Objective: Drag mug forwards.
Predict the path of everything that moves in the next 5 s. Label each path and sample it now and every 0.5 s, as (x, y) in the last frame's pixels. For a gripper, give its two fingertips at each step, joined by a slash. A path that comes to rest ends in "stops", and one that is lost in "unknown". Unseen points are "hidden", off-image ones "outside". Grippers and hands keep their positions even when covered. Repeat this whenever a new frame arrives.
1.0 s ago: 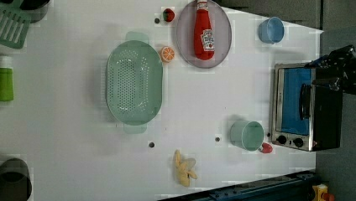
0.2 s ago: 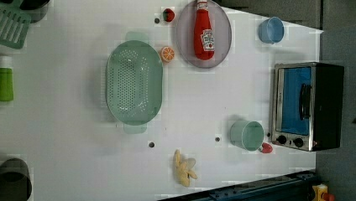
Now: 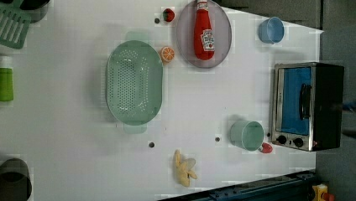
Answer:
green mug: (247, 135) (247, 135) (247, 135) (247, 135) (246, 133) (245, 128) (245, 118) (249, 101) (253, 83) (253, 70) (253, 55)
black robot gripper: (340, 107)/(352, 135) (269, 114)/(276, 140) (260, 109)/(263, 132) (248, 114)/(251, 135) (240, 116)/(245, 127) (242, 111)/(245, 116) (243, 101)/(244, 106) (246, 83)/(248, 89) (251, 65)/(252, 69) (249, 53)/(251, 57) (248, 38)/(251, 43)

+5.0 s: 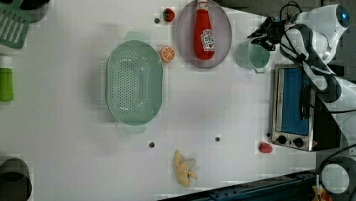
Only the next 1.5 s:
black robot gripper: (247, 38)/(251, 43) (254, 36)/(258, 48) (261, 35)/(264, 53) (268, 33)/(271, 58)

